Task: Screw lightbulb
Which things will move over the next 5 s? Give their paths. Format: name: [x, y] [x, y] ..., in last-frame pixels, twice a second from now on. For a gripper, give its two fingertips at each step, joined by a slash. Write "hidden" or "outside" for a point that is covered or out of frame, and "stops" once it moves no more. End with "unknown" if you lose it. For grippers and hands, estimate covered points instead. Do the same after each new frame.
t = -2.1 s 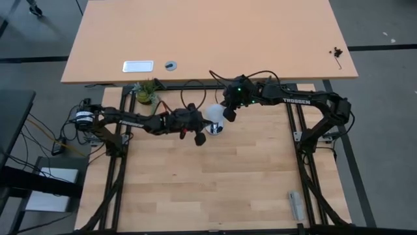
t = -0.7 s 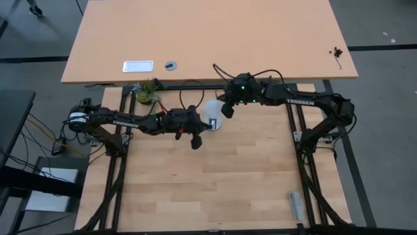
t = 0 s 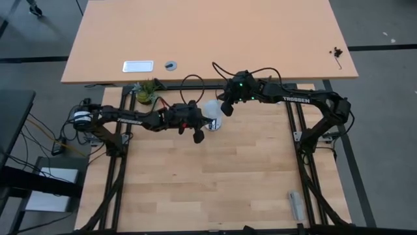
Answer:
robot's left gripper: [212, 121]/[212, 121] [212, 118]/[212, 118] [209, 116]/[209, 116] [208, 118]/[208, 118] [214, 124]/[214, 124] [216, 121]/[216, 121] [214, 118]/[214, 118] [215, 124]/[215, 124] [209, 117]/[209, 117] [207, 109]/[207, 109] [205, 104]/[205, 104]
robot's right gripper: [217, 98]/[217, 98] [218, 101]/[218, 101] [222, 106]/[222, 106] [225, 106]/[225, 106] [217, 94]/[217, 94] [215, 98]/[215, 98] [217, 101]/[217, 101] [218, 101]/[218, 100] [217, 104]/[217, 104] [219, 107]/[219, 107] [219, 109]/[219, 108]

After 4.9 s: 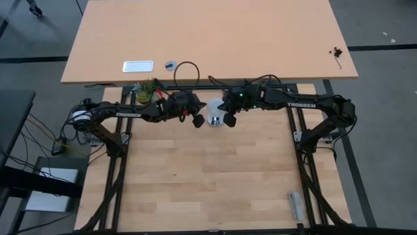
robot's left gripper: [206, 104]/[206, 104] [207, 109]/[207, 109] [208, 115]/[208, 115] [206, 108]/[206, 108] [205, 104]/[205, 104] [207, 110]/[207, 110] [207, 108]/[207, 108] [207, 104]/[207, 104] [207, 100]/[207, 100] [204, 96]/[204, 96] [199, 107]/[199, 107]
robot's right gripper: [218, 110]/[218, 109] [221, 101]/[221, 101] [219, 104]/[219, 104] [220, 107]/[220, 107] [218, 110]/[218, 110] [220, 98]/[221, 98] [222, 102]/[222, 101] [222, 103]/[222, 103] [220, 107]/[221, 106] [223, 104]/[224, 104] [230, 109]/[230, 109]

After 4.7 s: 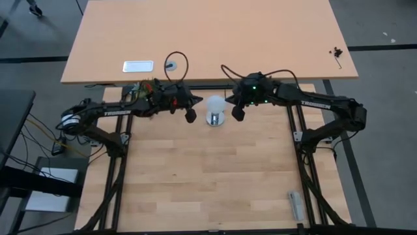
white light bulb: [216, 104] [216, 104] [216, 104] [216, 103] [216, 101] [217, 103] [218, 104] [218, 104] [218, 104] [218, 104] [212, 117]
round chrome lamp base: [215, 118] [215, 118] [215, 118] [212, 116] [213, 115] [216, 117] [217, 117] [217, 117] [217, 117] [217, 117] [212, 130]
robot's left gripper: [202, 98]/[202, 98] [199, 108]/[199, 108] [203, 104]/[203, 104] [205, 103]/[205, 103] [207, 101]/[207, 101] [205, 105]/[205, 105] [203, 110]/[203, 110] [201, 114]/[201, 114] [208, 120]/[208, 121] [206, 120]/[206, 121] [206, 123]/[207, 124]
robot's right gripper: [226, 101]/[226, 101] [229, 112]/[229, 112] [226, 109]/[226, 109] [224, 107]/[224, 107] [224, 107]/[224, 107] [225, 110]/[225, 110] [228, 114]/[228, 113] [228, 119]/[229, 118] [226, 122]/[227, 121] [219, 120]/[220, 120] [215, 133]/[215, 133]

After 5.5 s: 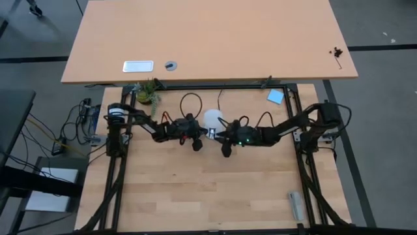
robot's right gripper: [214, 139]/[216, 135] [215, 131]/[220, 125] [210, 129]/[216, 123] [210, 123]/[217, 118] [211, 123]/[216, 119] [209, 124]/[218, 117] [209, 122]/[214, 118] [208, 125]/[212, 120] [211, 125]/[215, 119] [214, 125]/[221, 117] [222, 127]/[227, 119]

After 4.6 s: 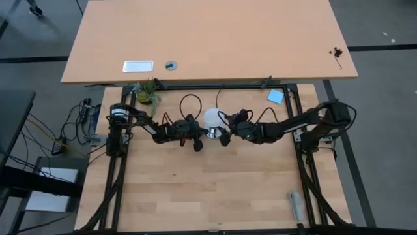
robot's left gripper: [208, 132]/[208, 132] [208, 132]/[208, 132] [208, 132]/[208, 132] [208, 132]/[208, 132] [207, 137]/[207, 137] [203, 134]/[203, 134] [199, 112]/[199, 112] [212, 111]/[212, 111] [213, 112]/[213, 112] [212, 114]/[212, 114] [212, 117]/[212, 117]
robot's right gripper: [216, 125]/[223, 117] [222, 127]/[225, 122] [215, 128]/[216, 128] [219, 123]/[220, 122] [223, 122]/[224, 122] [221, 130]/[222, 130] [216, 136]/[216, 136] [216, 133]/[216, 133] [217, 130]/[218, 130] [220, 127]/[220, 127] [225, 123]/[225, 122]

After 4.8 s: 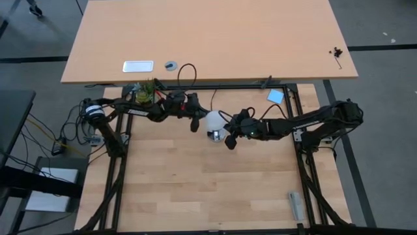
white light bulb: [216, 120] [217, 120] [219, 119] [221, 117] [221, 116] stops
robot's left gripper: [212, 115]/[212, 115] [213, 115]/[213, 115] [214, 111]/[214, 111] [218, 107]/[218, 107] [218, 110]/[218, 110] [218, 115]/[218, 115] [218, 117]/[218, 117] [214, 106]/[214, 106] [214, 110]/[214, 110] [216, 124]/[216, 124] [215, 111]/[215, 111]
robot's right gripper: [222, 125]/[222, 125] [227, 124]/[227, 124] [225, 124]/[225, 124] [226, 123]/[226, 122] [226, 121]/[226, 121] [228, 112]/[228, 112] [231, 113]/[231, 113] [227, 120]/[227, 119] [228, 114]/[228, 114] [229, 108]/[229, 108] [228, 116]/[229, 116]

